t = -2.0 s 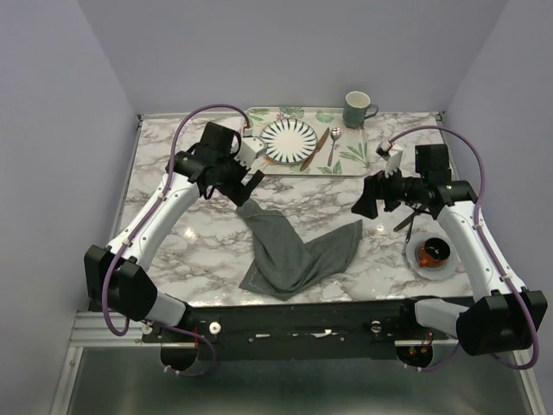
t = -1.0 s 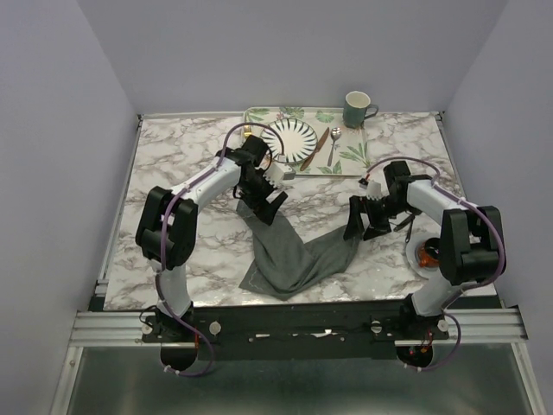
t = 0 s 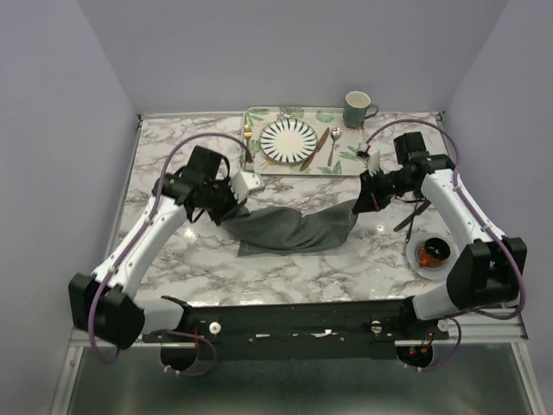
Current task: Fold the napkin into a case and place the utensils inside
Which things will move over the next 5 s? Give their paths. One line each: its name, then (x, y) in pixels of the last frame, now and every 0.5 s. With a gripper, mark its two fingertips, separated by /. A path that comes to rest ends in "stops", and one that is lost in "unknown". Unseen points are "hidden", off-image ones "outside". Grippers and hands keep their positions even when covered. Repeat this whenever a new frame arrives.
dark gray cloth napkin: (291, 229) (285, 231) (279, 234) (271, 201) (281, 237) (283, 251) (284, 252) (284, 252) (284, 252) (284, 251) (281, 248)
robot's left gripper: (236, 217)/(236, 217) (218, 233)/(221, 239) (242, 227)/(249, 241) (244, 182)/(244, 182) (233, 260)/(234, 266) (235, 217)/(241, 224) (224, 235)/(237, 241) (224, 243)/(237, 245) (234, 237)/(239, 237) (238, 235)/(238, 235) (228, 222)/(228, 222)
robot's right gripper: (353, 212)/(353, 212) (358, 253)/(358, 253) (358, 237)/(358, 237) (358, 171)/(358, 171) (364, 235)/(364, 235) (368, 242)/(368, 242) (372, 250)/(372, 250) (372, 250)/(372, 249) (372, 250)/(372, 249) (371, 253)/(374, 250) (367, 241)/(375, 240)

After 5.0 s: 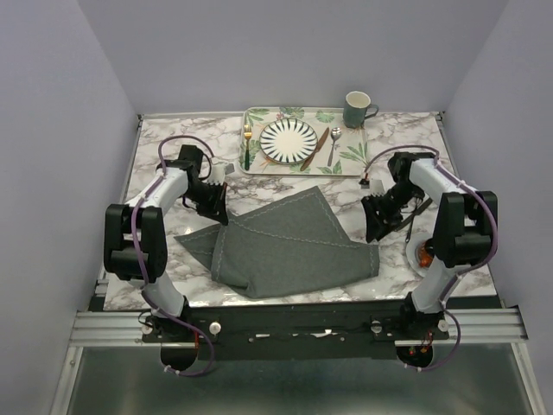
dark gray cloth napkin: (281, 248) (281, 248) (281, 248) (280, 219) (280, 184) (284, 172) (293, 209) (298, 227) (301, 225) (305, 233) (302, 245)
robot's left gripper: (228, 222)/(228, 222) (228, 225)/(228, 225) (228, 223)/(228, 223) (227, 218)/(227, 218) (213, 122)/(213, 122) (201, 142)/(201, 142) (194, 138)/(194, 138) (210, 160)/(210, 160) (222, 160)/(222, 160) (230, 194)/(230, 194) (232, 233)/(232, 233)
robot's right gripper: (367, 241)/(375, 240) (367, 247)/(377, 247) (367, 251)/(380, 253) (368, 235)/(368, 235) (373, 140)/(373, 140) (389, 157)/(389, 157) (409, 132)/(409, 132) (373, 145)/(373, 145) (363, 146)/(363, 146) (376, 174)/(376, 174) (366, 220)/(366, 220)

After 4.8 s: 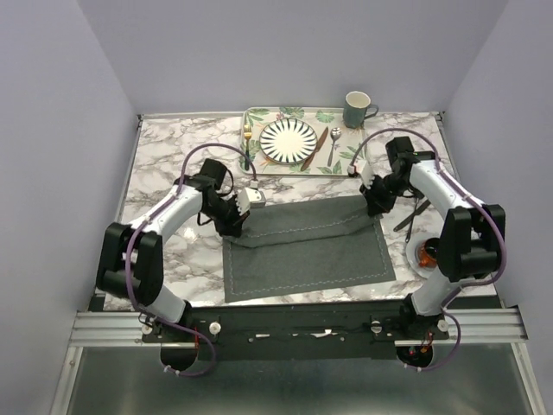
dark gray cloth napkin: (307, 248) (294, 240) (294, 239) (294, 239) (294, 239) (293, 243) (293, 245) (293, 245) (293, 245) (292, 240) (290, 228)
robot's left gripper: (240, 235)/(240, 235) (221, 212)/(221, 212) (219, 220)/(221, 226) (223, 209)/(226, 217) (226, 218)/(226, 218) (219, 236)/(219, 236) (221, 250)/(221, 250) (221, 267)/(220, 271) (213, 264)/(212, 276) (228, 242)/(230, 249) (225, 222)/(228, 227)
robot's right gripper: (370, 214)/(370, 214) (362, 216)/(362, 216) (359, 226)/(364, 217) (355, 215)/(361, 206) (361, 217)/(361, 217) (369, 233)/(369, 233) (364, 240)/(364, 240) (369, 268)/(368, 262) (373, 267)/(372, 252) (354, 248)/(358, 239) (347, 223)/(352, 215)

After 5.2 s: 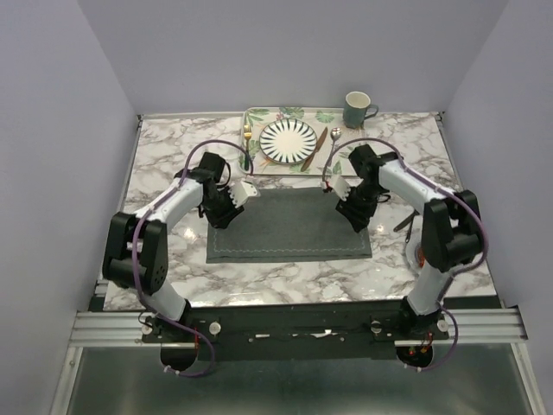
robot's left gripper: (224, 221)/(227, 227) (220, 244)/(223, 252) (220, 243)/(223, 253) (220, 243)/(222, 252) (220, 249)/(221, 259) (227, 248)/(228, 257) (227, 250)/(227, 255) (226, 253)/(226, 253) (224, 255)/(224, 255) (227, 261)/(227, 261) (227, 266)/(227, 266)
robot's right gripper: (355, 231)/(359, 222) (365, 250)/(366, 242) (365, 257)/(366, 246) (366, 249)/(366, 249) (365, 245)/(365, 245) (364, 244)/(364, 244) (364, 244)/(364, 244) (364, 244)/(364, 244) (366, 246)/(366, 246) stops

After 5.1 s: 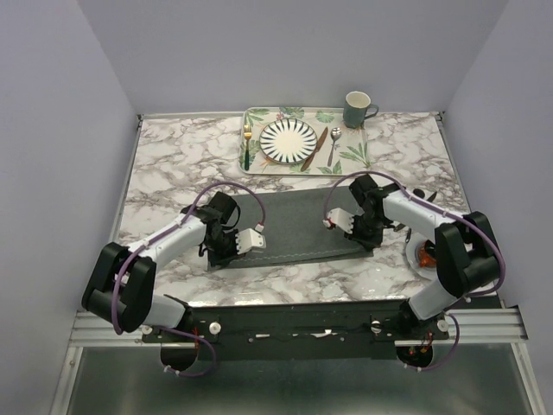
robot's left gripper: (227, 266)/(227, 266) (227, 263)/(227, 263) (227, 251)/(228, 262) (231, 246)/(234, 252) (229, 242)/(231, 251) (238, 144)/(258, 168) (259, 174)/(276, 178) (273, 188)/(285, 181) (266, 196)/(276, 186) (262, 193)/(272, 185) (245, 199)/(253, 189)
robot's right gripper: (368, 249)/(368, 249) (369, 247)/(369, 247) (359, 237)/(361, 226) (350, 240)/(353, 233) (351, 256)/(355, 249) (329, 164)/(346, 140) (320, 179)/(335, 177) (301, 182)/(311, 192) (302, 195)/(310, 208) (305, 190)/(312, 203) (321, 193)/(326, 207)

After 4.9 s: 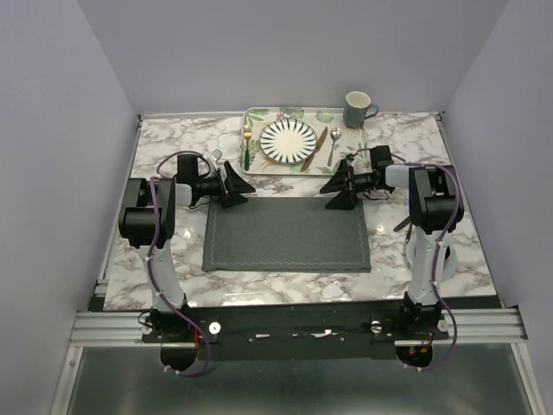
dark gray cloth napkin: (287, 235) (285, 234) (285, 234) (285, 234) (284, 234) (284, 234) (284, 234) (283, 233) (283, 233) (272, 223) (266, 218)
robot's left gripper: (246, 199)/(255, 189) (235, 198)/(242, 187) (264, 186)/(273, 179) (273, 193)/(282, 181) (224, 194)/(233, 183) (217, 181)/(227, 173) (240, 204)/(250, 197) (237, 202)/(246, 195) (245, 202)/(250, 204) (232, 199)/(237, 203) (187, 181)/(205, 185)
robot's right gripper: (320, 193)/(325, 207) (322, 192)/(327, 206) (306, 183)/(312, 199) (293, 184)/(301, 200) (300, 183)/(308, 199) (301, 183)/(309, 199) (319, 186)/(325, 204) (329, 189)/(336, 203) (344, 208)/(350, 209) (341, 228)/(348, 227) (339, 229)/(349, 230)

